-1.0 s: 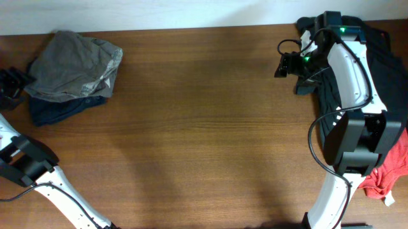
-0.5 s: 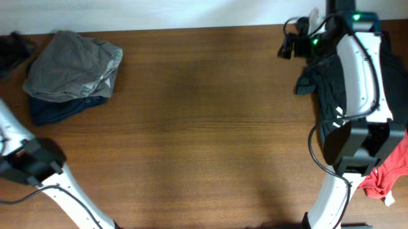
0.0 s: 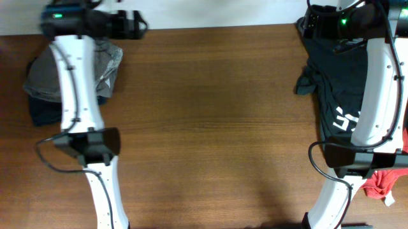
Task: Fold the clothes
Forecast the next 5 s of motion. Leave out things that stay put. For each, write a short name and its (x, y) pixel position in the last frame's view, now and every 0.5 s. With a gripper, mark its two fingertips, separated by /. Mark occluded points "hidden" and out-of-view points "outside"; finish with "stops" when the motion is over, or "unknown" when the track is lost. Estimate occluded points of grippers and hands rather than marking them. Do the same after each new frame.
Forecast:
robot's left gripper: (122, 28)/(151, 28) (170, 24)/(200, 32) (159, 24)/(191, 28) (158, 24)/(190, 28) (158, 24)/(190, 28) (158, 24)/(190, 28) (158, 24)/(190, 28) (158, 24)/(190, 28) (155, 30)/(187, 34) (95, 14)/(134, 14) (91, 97)/(127, 97)
robot's right gripper: (299, 27)/(333, 32) (300, 28)/(334, 33) (323, 21)/(366, 24) (335, 100)/(385, 98) (310, 110)/(355, 102) (289, 131)/(325, 124) (284, 140)/(317, 135) (283, 141)/(314, 137) stops

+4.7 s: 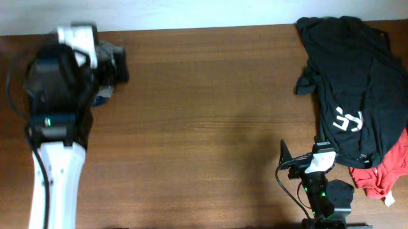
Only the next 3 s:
robot's left gripper: (85, 54)/(123, 53) (95, 119)/(132, 120) (105, 144)/(139, 145) stops

